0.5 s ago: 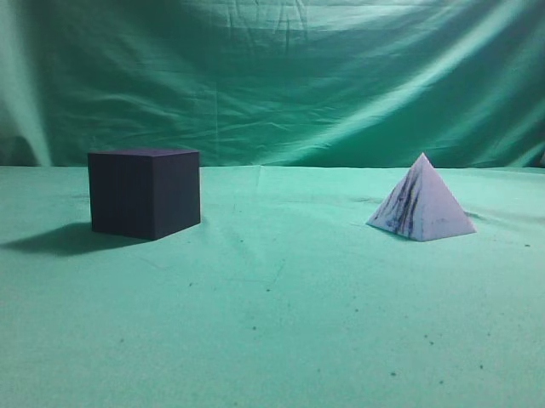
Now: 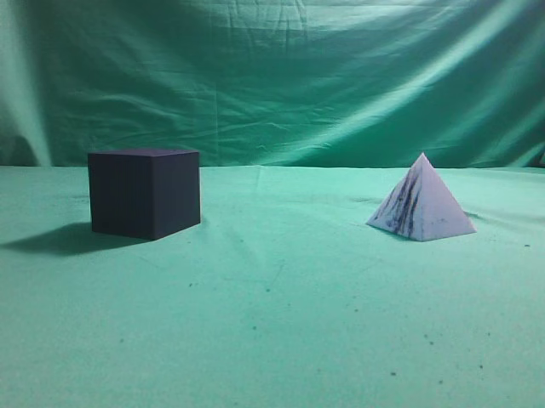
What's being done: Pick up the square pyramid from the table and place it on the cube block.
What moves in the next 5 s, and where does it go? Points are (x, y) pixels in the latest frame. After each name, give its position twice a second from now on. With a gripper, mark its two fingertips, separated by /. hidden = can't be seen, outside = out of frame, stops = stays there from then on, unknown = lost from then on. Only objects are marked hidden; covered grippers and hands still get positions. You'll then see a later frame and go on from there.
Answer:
white marbled square pyramid: (422, 206) (422, 206) (422, 206) (422, 206) (422, 206) (422, 206) (421, 206) (419, 205) (407, 186) (280, 31) (152, 67)
black two-finger gripper: outside outside outside outside (415, 93)/(488, 100) (394, 153)/(470, 149) (385, 212)/(448, 195) (384, 217)/(442, 195) (372, 204)/(426, 177) (246, 44)/(300, 27) (112, 80)/(177, 63)

